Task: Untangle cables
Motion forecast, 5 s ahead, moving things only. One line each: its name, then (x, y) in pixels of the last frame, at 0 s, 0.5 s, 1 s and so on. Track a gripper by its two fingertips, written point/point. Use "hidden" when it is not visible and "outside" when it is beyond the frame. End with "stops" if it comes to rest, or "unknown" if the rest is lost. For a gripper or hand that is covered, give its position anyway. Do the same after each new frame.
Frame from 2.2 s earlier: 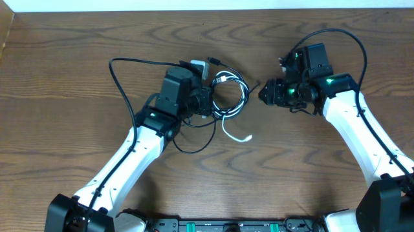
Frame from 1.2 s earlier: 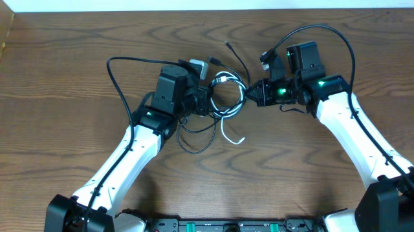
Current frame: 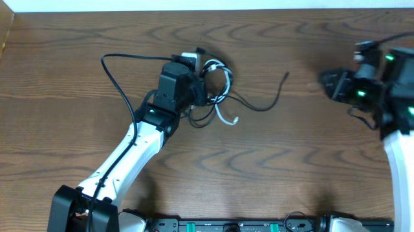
coiled black USB cable: (215, 81) (223, 77) (221, 79) (220, 81) (221, 83) (218, 82) (217, 81) (217, 79) (221, 81) (221, 83) (214, 89)
robot's left gripper: (201, 79)/(202, 79) (210, 75)/(211, 75) (208, 75)/(209, 75) (212, 78)/(213, 78) (218, 82)/(219, 82) (212, 79)/(213, 79) (210, 76)/(211, 76) (211, 75)/(212, 75) (217, 77)/(218, 77) (211, 83)/(212, 83) (203, 92)/(204, 92)
robot's right gripper: (320, 75)/(329, 77) (239, 88)/(248, 94) (225, 91)/(235, 100) (230, 90)/(236, 96) (232, 92)/(232, 92) (230, 89)/(242, 101) (235, 86)/(244, 101) (231, 83)/(240, 97) (232, 93)/(232, 94) (232, 90)/(232, 90) (271, 52)/(271, 52)

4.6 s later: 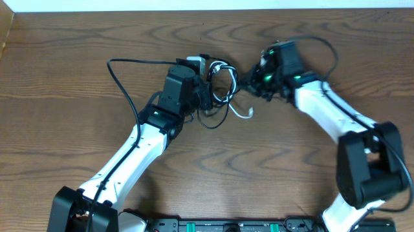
white cable: (226, 87) (219, 98) (212, 78) (208, 60) (231, 72) (231, 71) (225, 70) (228, 84) (232, 94) stops
long thin black cable: (230, 95) (235, 90) (236, 89) (238, 88) (253, 99) (259, 100) (260, 100) (266, 104) (270, 103) stops
coiled black USB cable: (220, 84) (213, 91) (207, 74) (204, 58) (230, 68) (230, 68) (223, 68) (225, 85) (229, 99) stops
robot's left gripper: (210, 85)/(211, 86) (198, 92)/(199, 92) (162, 83)/(163, 82) (196, 58)/(197, 58) (221, 69)/(222, 70) (221, 70)/(222, 70) (217, 65)/(217, 65) (166, 48)/(167, 48) (168, 65)/(171, 64) (196, 79)/(215, 84) (204, 75)/(223, 83)
robot's right gripper: (240, 81)/(240, 81) (275, 55)/(275, 55) (299, 79)/(299, 79) (281, 89)/(283, 89) (262, 89)/(278, 92) (230, 98)/(245, 102) (235, 110)/(249, 114) (288, 108)/(302, 114) (304, 103)/(322, 111) (297, 97)/(324, 107) (306, 88)/(335, 99)

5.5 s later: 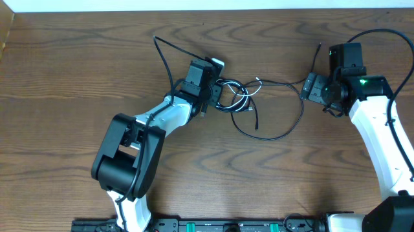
white cable: (232, 94) (229, 94) (221, 93) (221, 96) (232, 101) (238, 105) (237, 105) (237, 105) (237, 105) (235, 107) (230, 112)
long thin black cable: (270, 103) (268, 103) (260, 101) (263, 103) (270, 108) (274, 111) (274, 111) (274, 111) (274, 111) (270, 114) (264, 118)
coiled black USB cable: (229, 99) (226, 100) (219, 99) (223, 101) (235, 109) (241, 114) (241, 114) (240, 114) (240, 114) (237, 115) (234, 116)
robot's left gripper: (209, 82)/(220, 87) (213, 89)/(214, 89) (213, 81)/(214, 81) (225, 82)/(225, 82) (217, 79)/(218, 79) (205, 89)/(217, 88) (197, 91)/(218, 91) (174, 99)/(196, 91) (163, 101)/(184, 91) (165, 100)/(182, 92) (191, 100)/(210, 97)
robot's right gripper: (306, 89)/(336, 100) (291, 91)/(318, 100) (247, 100)/(269, 106) (227, 109)/(247, 112) (251, 114)/(270, 115) (259, 111)/(283, 112) (246, 109)/(273, 105) (223, 128)/(241, 115) (217, 128)/(229, 118) (223, 122)/(223, 122) (224, 106)/(224, 106)

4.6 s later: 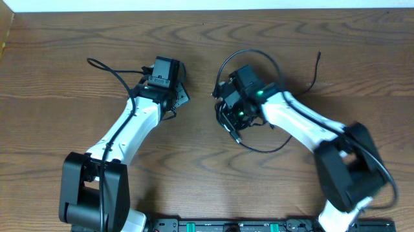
white cable: (234, 107) (229, 113) (232, 110) (230, 112) (219, 120) (218, 120) (217, 120) (224, 116) (229, 114) (225, 108) (231, 110)
long thin black cable: (268, 114) (263, 119) (262, 119) (261, 119) (255, 122) (254, 122) (253, 122) (258, 122) (263, 123) stops
coiled black USB cable: (237, 115) (233, 116) (234, 112) (232, 118) (222, 125) (220, 124) (219, 124) (225, 120) (230, 118) (226, 115) (230, 116)
robot's left gripper: (166, 100)/(182, 93) (191, 99)/(214, 97) (197, 99)/(219, 97) (193, 105)/(215, 101) (170, 106)/(195, 100) (186, 111)/(206, 115) (203, 119)/(204, 120) (209, 109)/(210, 109) (220, 108)/(221, 109) (212, 104)/(213, 104) (217, 103)/(218, 103)
robot's right gripper: (222, 119)/(222, 119) (225, 106)/(225, 106) (226, 92)/(226, 92) (238, 86)/(239, 86) (256, 89)/(263, 86) (257, 91)/(266, 88) (260, 93)/(270, 91) (242, 107)/(254, 104) (233, 114)/(245, 111) (243, 96)/(243, 96) (263, 92)/(267, 90)

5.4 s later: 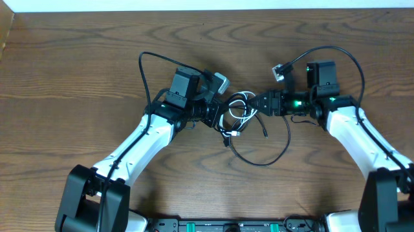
white cable: (238, 113) (239, 111) (245, 106) (249, 103) (248, 101) (246, 93) (238, 84) (233, 79) (235, 82) (240, 94) (245, 107)
long thin black cable: (265, 125) (265, 125) (268, 127) (271, 128) (272, 127) (268, 120) (263, 105) (259, 97) (259, 98) (262, 106) (265, 113)
coiled black USB cable: (236, 118) (236, 118) (237, 123) (238, 127) (239, 128) (234, 116) (225, 95) (225, 82) (230, 82) (231, 93) (233, 105)
robot's left gripper: (228, 107)/(228, 107) (232, 108)/(233, 108) (228, 123)/(228, 123) (233, 123)/(234, 123) (245, 126)/(245, 127) (229, 110)/(230, 110) (221, 83)/(221, 83) (217, 76)/(218, 76) (220, 70)/(221, 71) (214, 77)/(215, 77) (224, 91)/(224, 91)
robot's right gripper: (249, 102)/(257, 102) (241, 109)/(241, 109) (263, 76)/(263, 76) (276, 63)/(276, 63) (237, 75)/(237, 75) (268, 64)/(268, 64) (263, 71)/(263, 71) (233, 91)/(233, 91) (234, 93)/(234, 92) (253, 78)/(262, 81) (255, 77)/(265, 81)

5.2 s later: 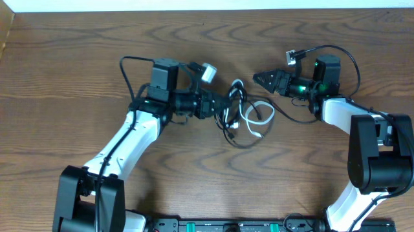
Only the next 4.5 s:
white cable: (247, 111) (243, 119) (238, 121) (233, 123) (233, 122) (233, 120) stops
long thin black cable: (266, 116) (264, 126) (261, 128) (257, 131) (257, 130) stops
coiled black USB cable: (234, 110) (230, 118) (226, 119) (222, 120) (222, 118) (222, 117) (222, 117) stops
robot's left gripper: (231, 104)/(232, 104) (223, 121)/(224, 121) (215, 118)/(216, 118) (217, 111)/(218, 111) (218, 107)/(219, 108) (218, 108)/(219, 108) (217, 109)/(218, 109) (217, 109)/(218, 109) (218, 107)/(219, 107) (219, 102)/(220, 103)

